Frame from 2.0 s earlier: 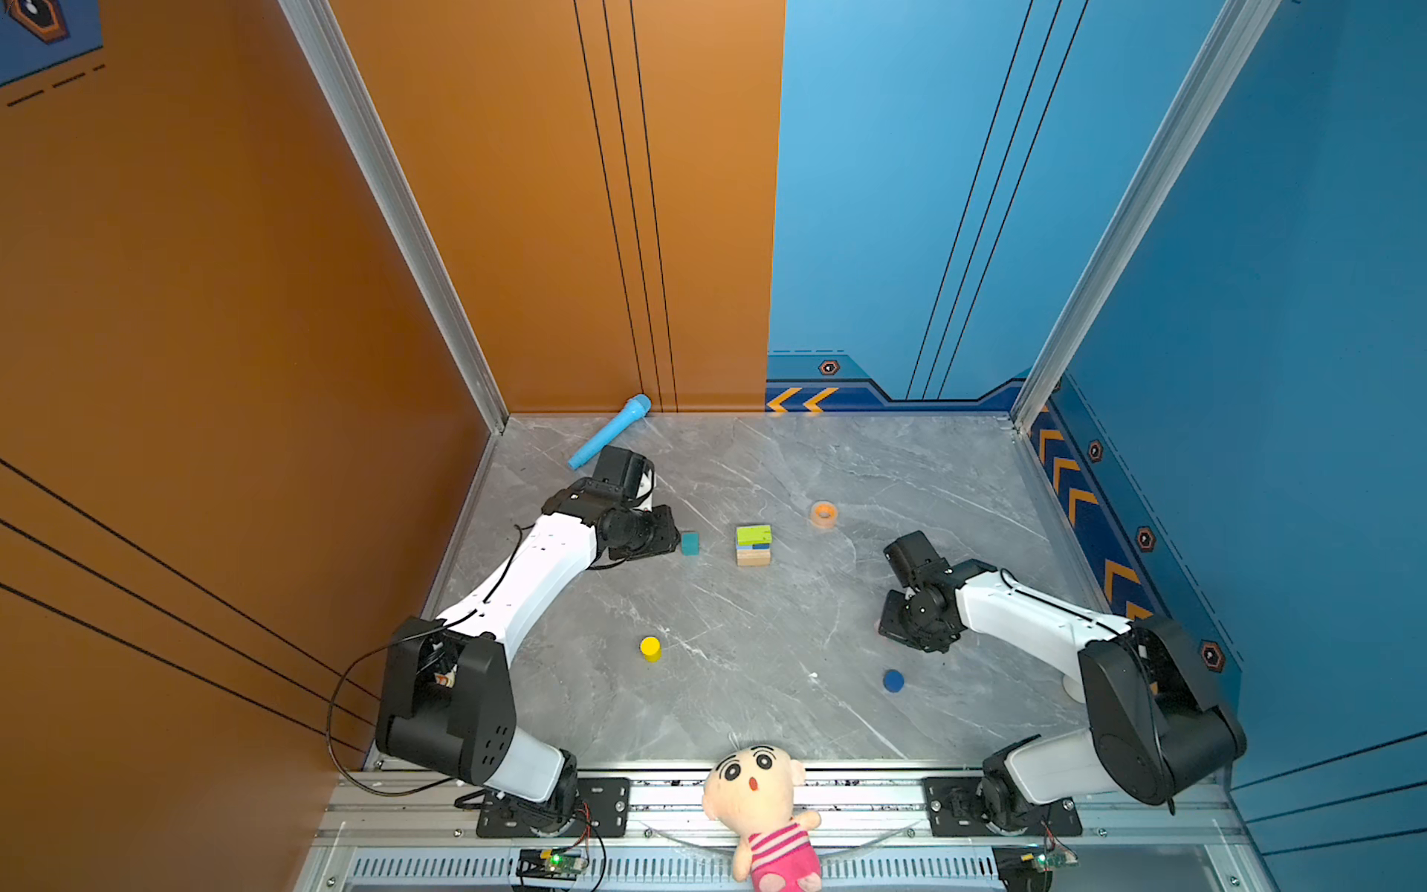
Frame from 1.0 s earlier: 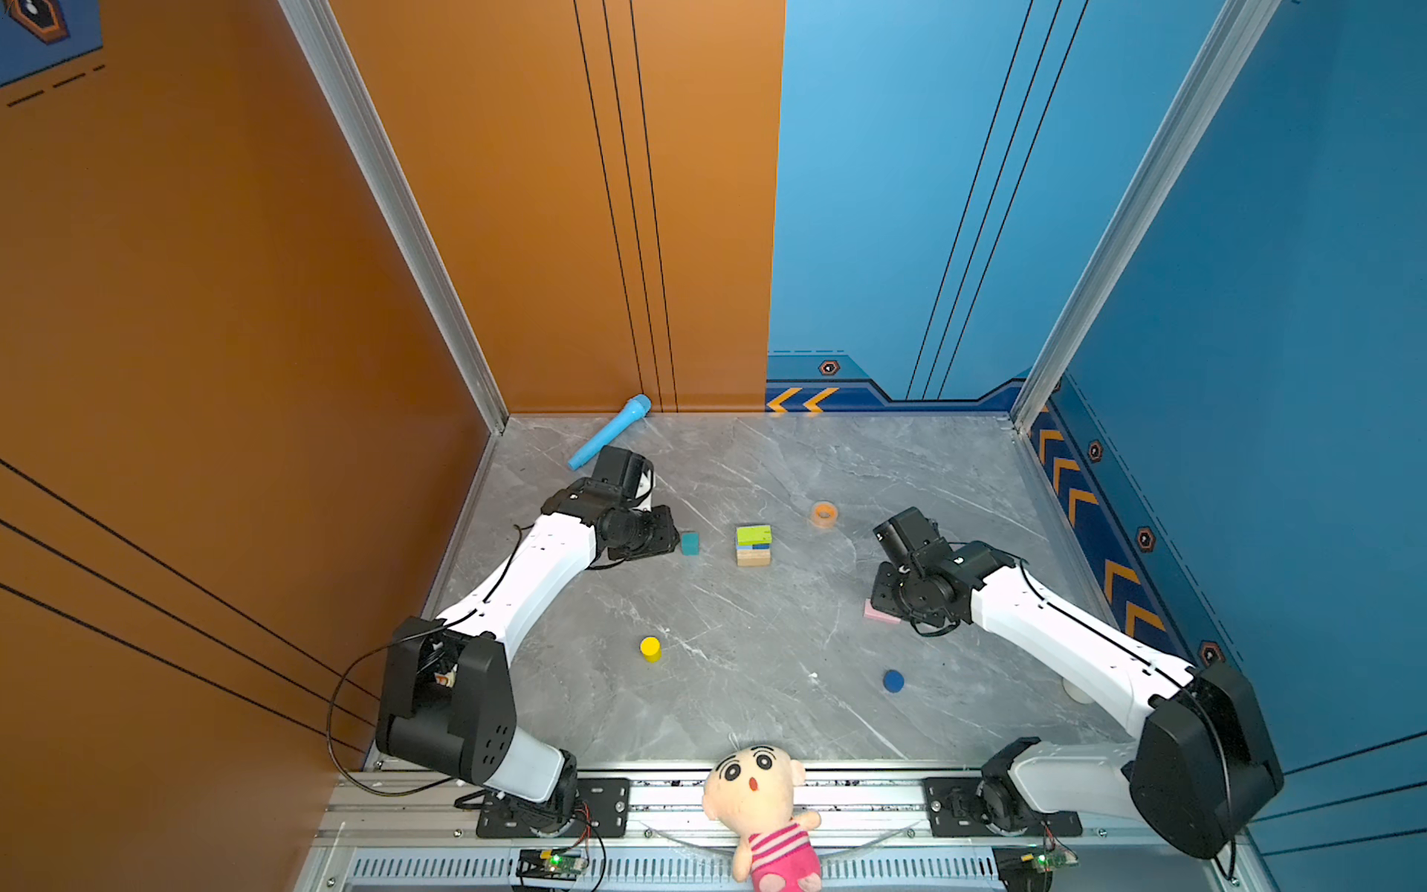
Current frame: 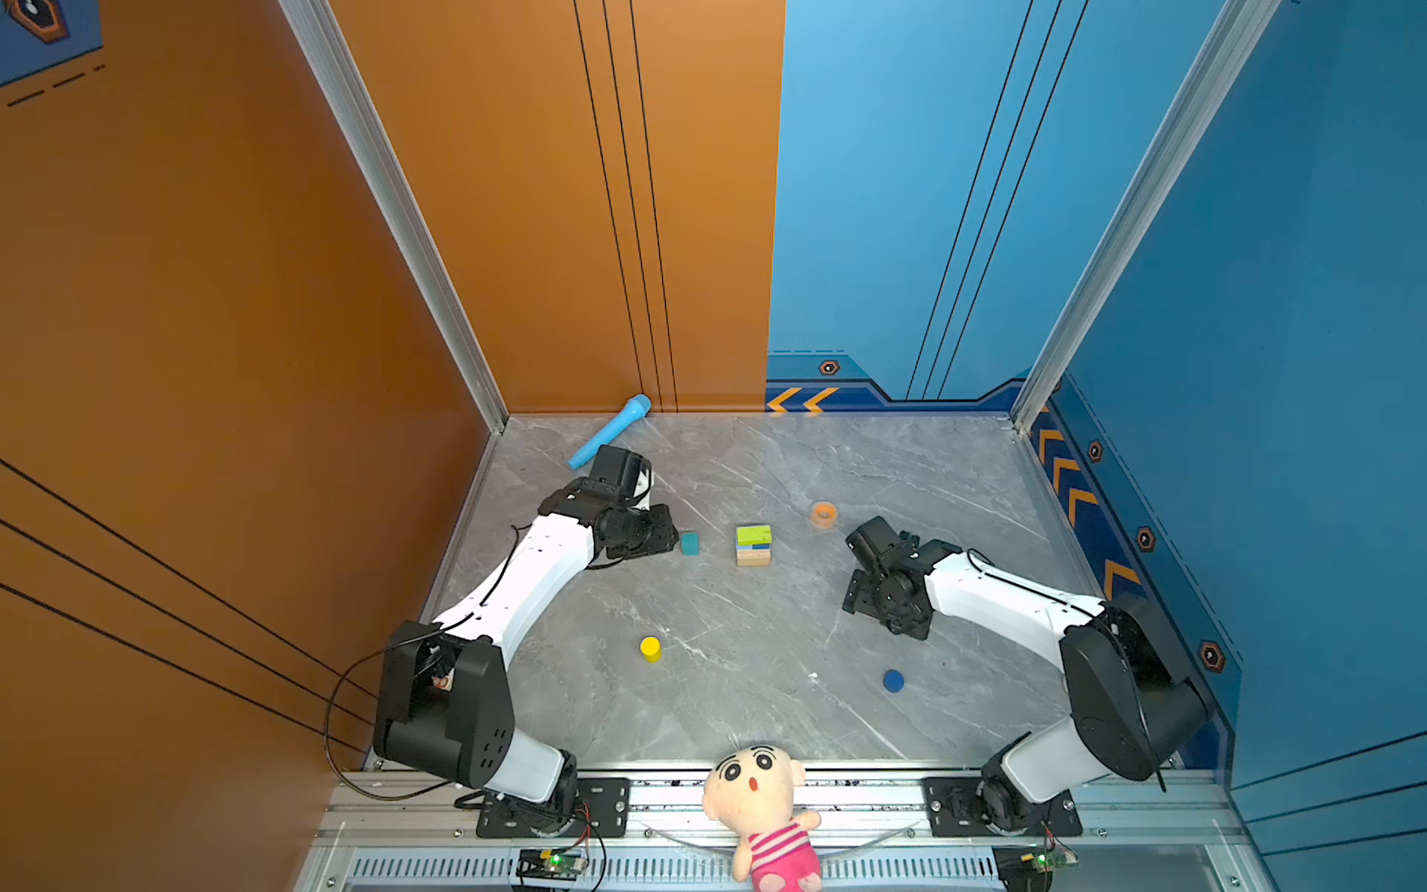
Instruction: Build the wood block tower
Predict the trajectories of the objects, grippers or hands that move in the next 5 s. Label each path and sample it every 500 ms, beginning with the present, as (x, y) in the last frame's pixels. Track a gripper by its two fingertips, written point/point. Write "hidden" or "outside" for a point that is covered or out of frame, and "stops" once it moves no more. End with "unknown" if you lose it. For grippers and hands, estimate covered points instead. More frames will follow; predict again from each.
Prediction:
pink rectangular block: hidden (878, 609) (878, 609) (877, 603) (873, 587) (842, 556) (793, 534) (763, 527) stops
robot's right gripper: (856, 605)/(904, 623) (860, 599)/(905, 613) (862, 608)/(900, 617) (864, 609)/(898, 617) (858, 594)/(891, 601) (824, 553)/(858, 555) (774, 537)/(806, 536) (748, 531)/(779, 528) stops

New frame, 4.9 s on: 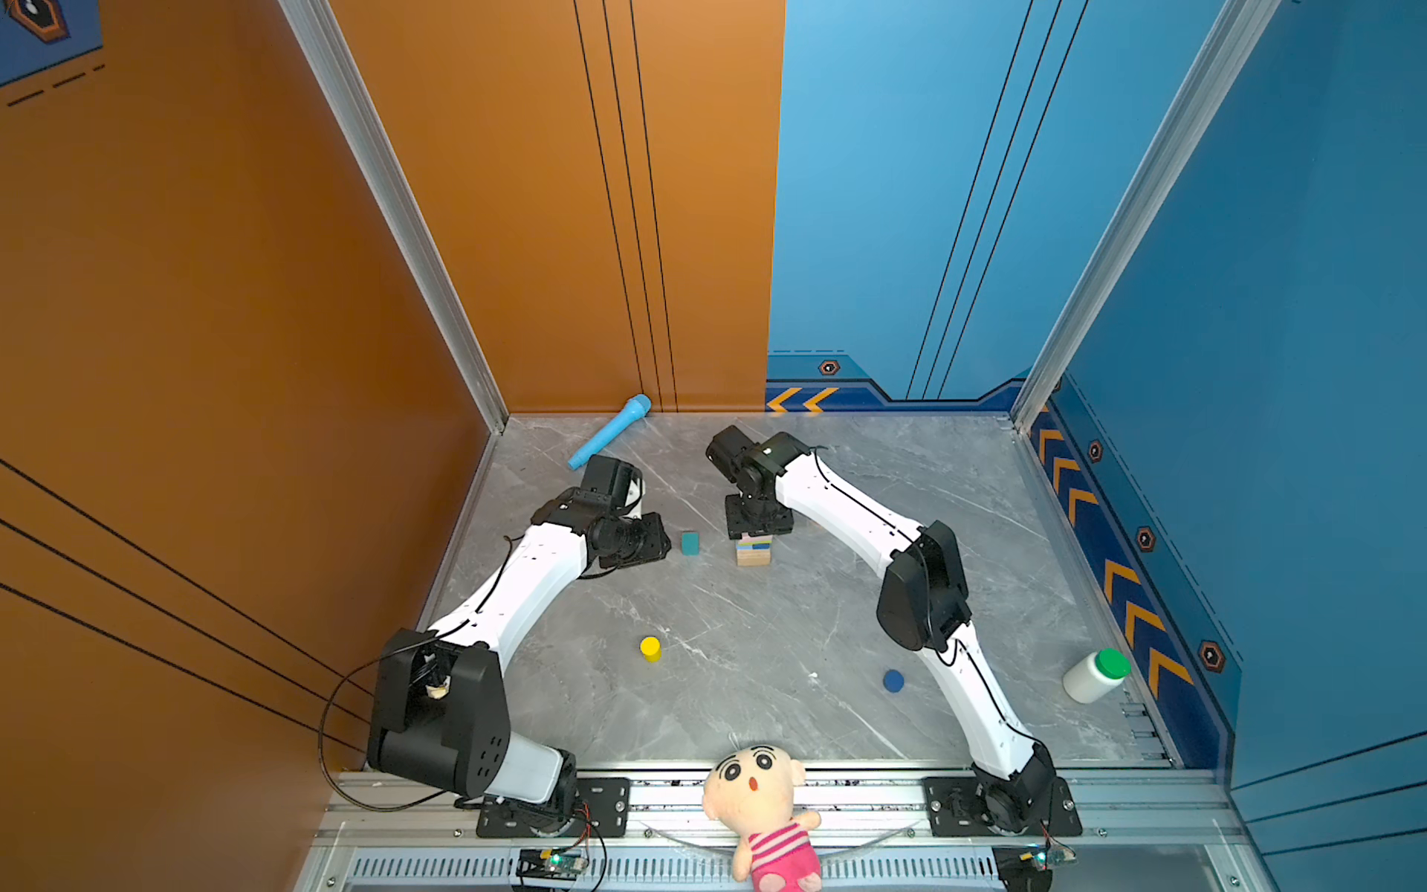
robot's right gripper: (740, 534)/(771, 530) (740, 531)/(772, 527) (739, 534)/(772, 529) (737, 534)/(773, 529) (737, 533)/(773, 529) (737, 533)/(773, 529) (737, 534)/(773, 529) (737, 534)/(773, 530) (736, 535)/(775, 531) (733, 534)/(778, 529) (762, 512)/(787, 512)

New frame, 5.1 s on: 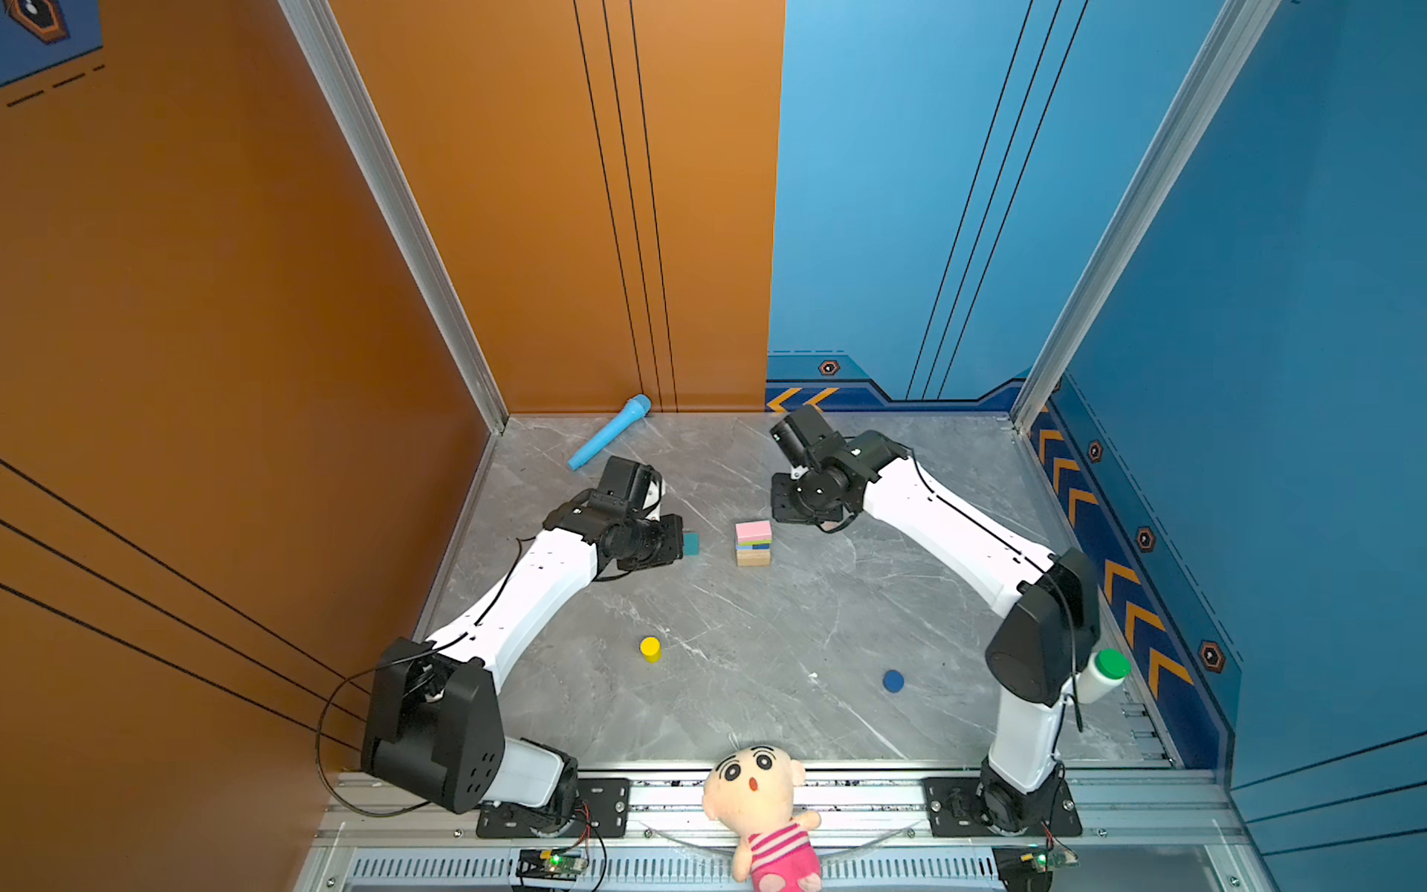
robot's left gripper: (681, 549)/(681, 549) (714, 541)/(715, 541) (726, 535)/(727, 535) (729, 535)/(729, 535) (728, 534)/(728, 534) (727, 534)/(728, 533) (727, 534)/(728, 533) (723, 535)/(723, 535) (672, 528)/(696, 524) (674, 536)/(705, 534) (675, 543)/(701, 542)
robot's right gripper: (782, 511)/(791, 511) (808, 528)/(809, 528) (792, 523)/(792, 524) (786, 532)/(786, 533) (778, 531)/(778, 531) (775, 531)/(775, 531) (772, 532)/(773, 533) (774, 533)/(774, 534) (802, 527)/(803, 528) (841, 535)/(841, 535) (854, 544)/(855, 544)

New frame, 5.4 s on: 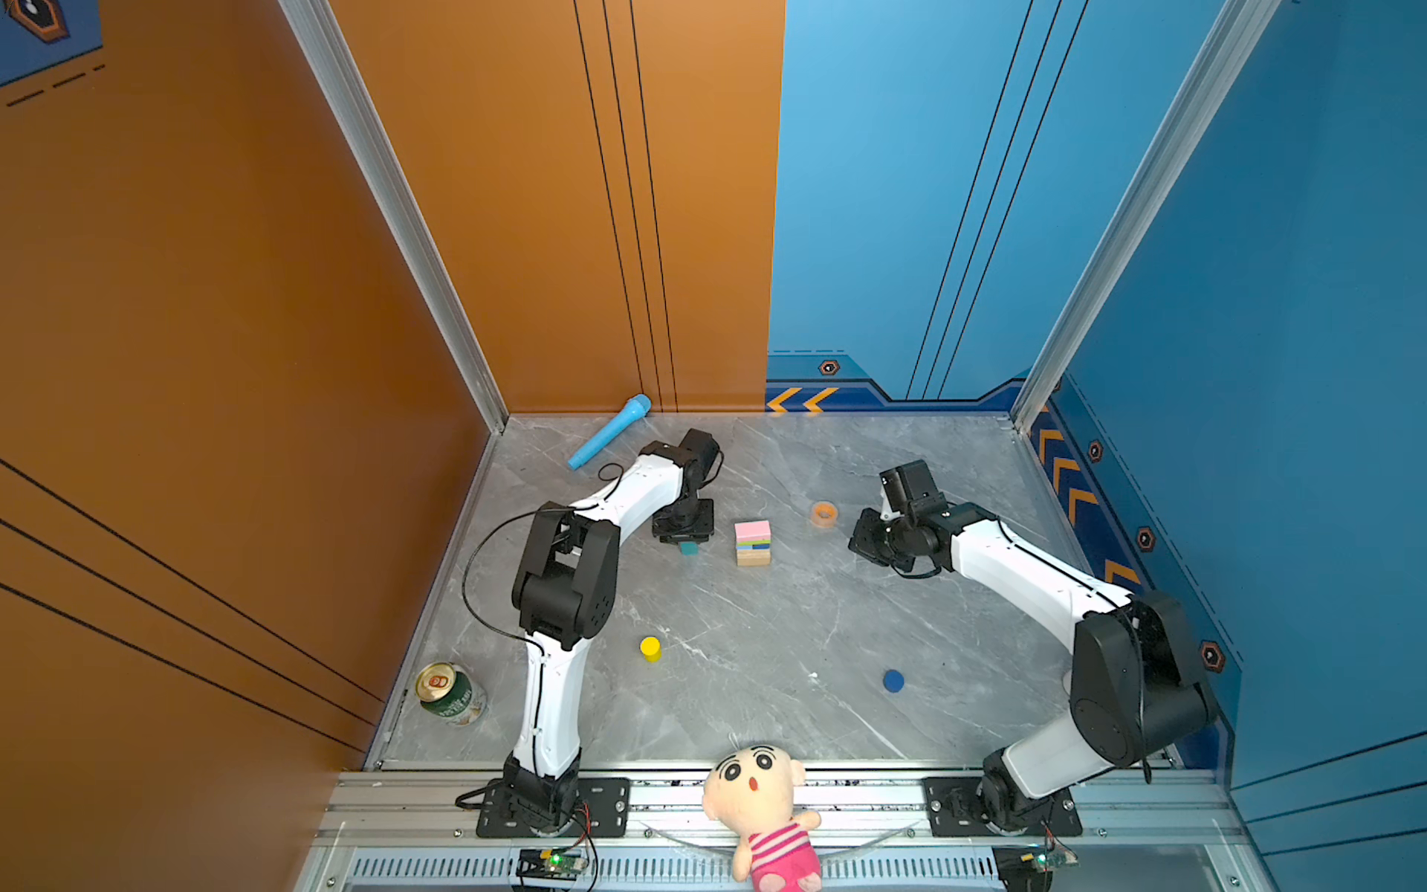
teal cube: (691, 542) (691, 542) (691, 542) hidden hidden hidden hidden hidden (756, 524) stops
robot's left gripper: (680, 542)/(700, 542) (680, 544)/(700, 543) (683, 544)/(698, 544) (680, 536)/(695, 537) (703, 487)/(719, 492) (733, 487)/(746, 497) (747, 508)/(755, 521) stops

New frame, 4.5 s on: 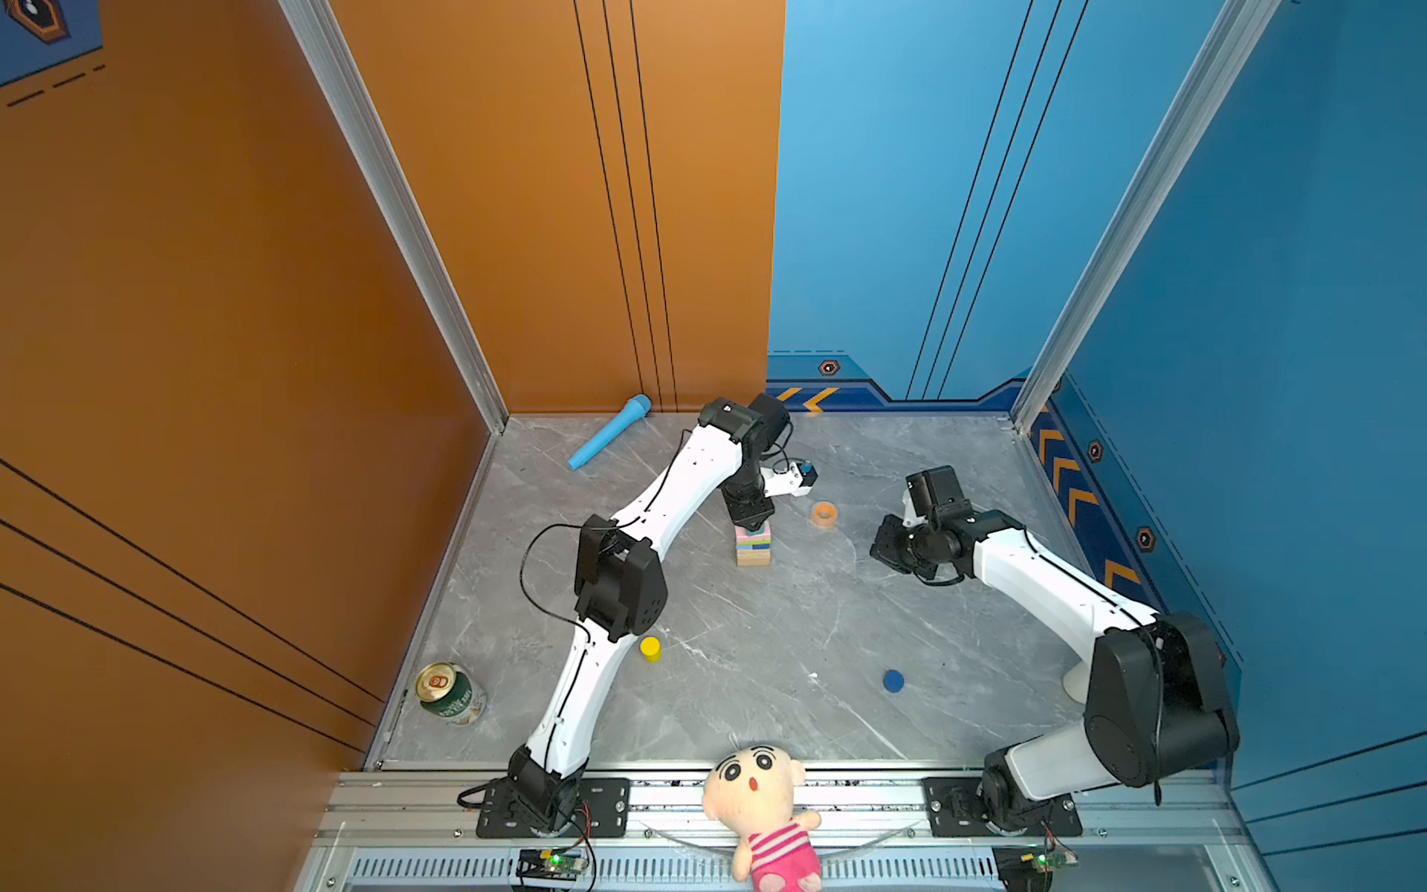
robot's left gripper: (749, 515)/(754, 528) (750, 513)/(755, 526) (750, 516)/(755, 529) (750, 516)/(755, 529) (749, 514)/(756, 531) (747, 508)/(757, 537) (748, 492)/(762, 522) (725, 501)/(725, 501) (752, 542)/(753, 542) stops

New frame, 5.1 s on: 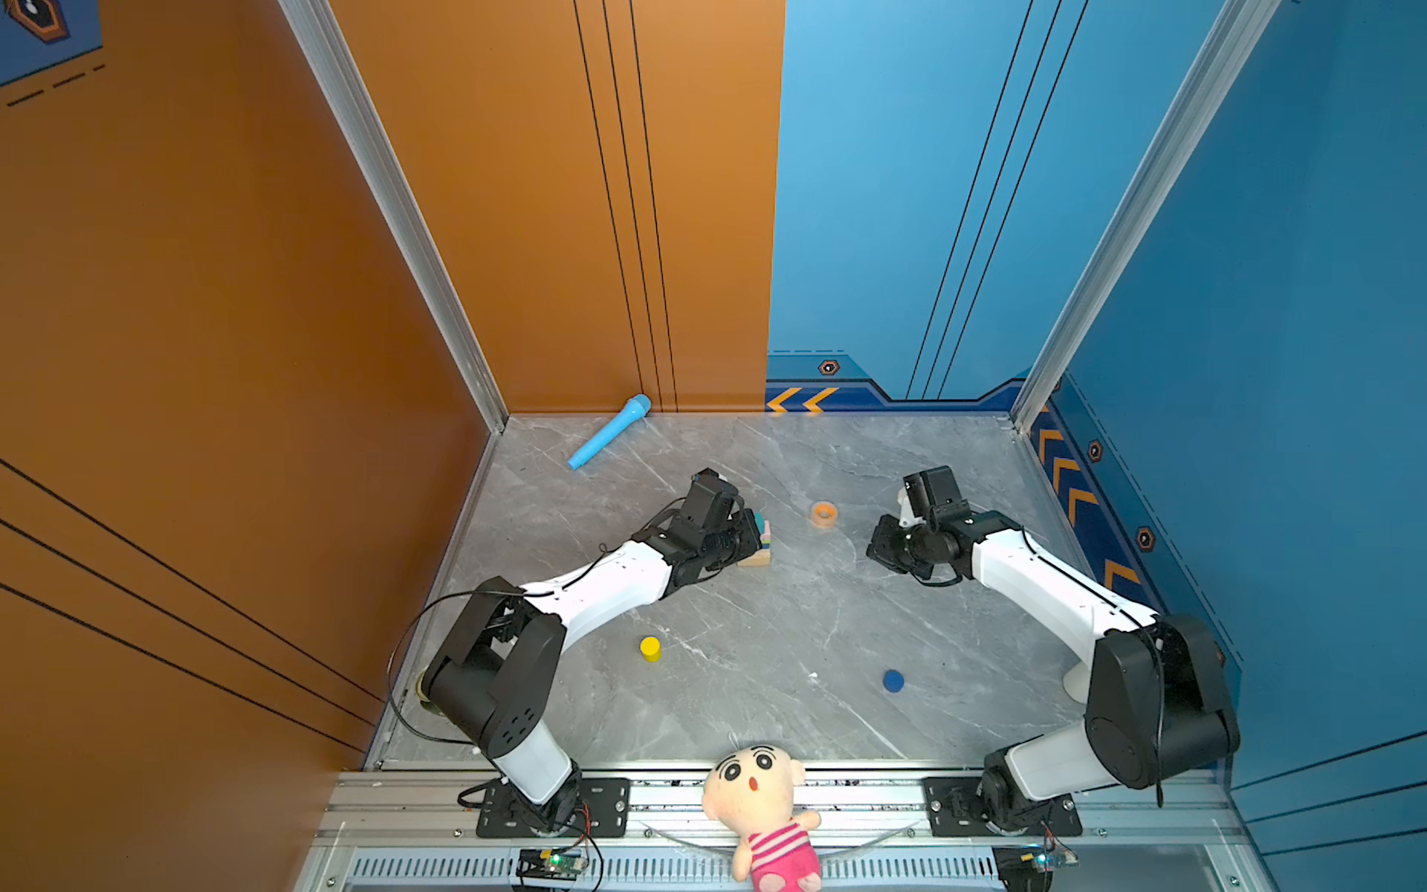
robot's left gripper: (759, 535)/(759, 535) (758, 541)/(759, 540) (757, 539)/(758, 539) (757, 538)/(758, 538) (756, 540)/(756, 539) (757, 534)/(757, 534) (753, 536)/(754, 535) (752, 535)/(752, 535) (750, 538)/(750, 538) (751, 537)/(751, 536) (714, 560)/(715, 560)

